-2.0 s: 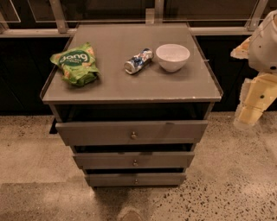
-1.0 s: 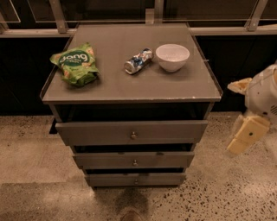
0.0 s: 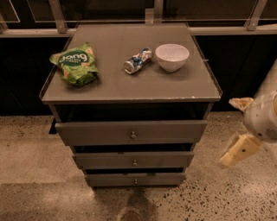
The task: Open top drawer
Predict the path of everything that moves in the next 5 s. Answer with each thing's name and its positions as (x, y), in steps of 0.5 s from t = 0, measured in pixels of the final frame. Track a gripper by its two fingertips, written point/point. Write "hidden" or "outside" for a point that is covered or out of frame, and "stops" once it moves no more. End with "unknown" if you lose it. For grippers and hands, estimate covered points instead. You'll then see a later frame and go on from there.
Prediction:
robot gripper: (229, 101)/(220, 165) (223, 119)/(210, 167) (216, 126)/(208, 151) (210, 134)/(208, 140) (208, 136)/(207, 139) (201, 130)/(200, 132) (193, 124)/(193, 126) (191, 122)/(191, 124) (185, 117)/(185, 119) (179, 111)/(179, 113) (175, 107)/(175, 110)

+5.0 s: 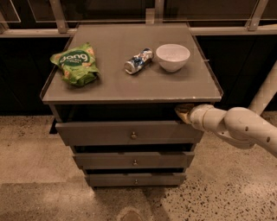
gray wooden drawer: (132, 124) (132, 124) (132, 125) (132, 126) (132, 128) (132, 131) (132, 133) (132, 135) (131, 138) (131, 140) (131, 142)
robot gripper: (175, 107)/(175, 110) (175, 109)/(175, 111) (176, 110)/(175, 112) (176, 112)/(176, 114) (178, 116)/(178, 118) (179, 117)/(179, 120) (181, 123)/(180, 125) (181, 126)/(181, 128) (182, 129)/(181, 132) (182, 134)/(182, 136) (183, 139)/(183, 141)

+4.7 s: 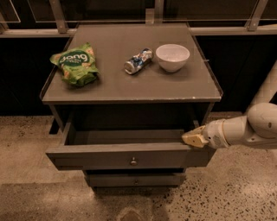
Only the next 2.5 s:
robot gripper: (182, 136)/(182, 138) (184, 140)/(183, 143) (187, 140)/(187, 142) (189, 128)/(189, 130) (190, 124)/(190, 126) (193, 120)/(186, 133)

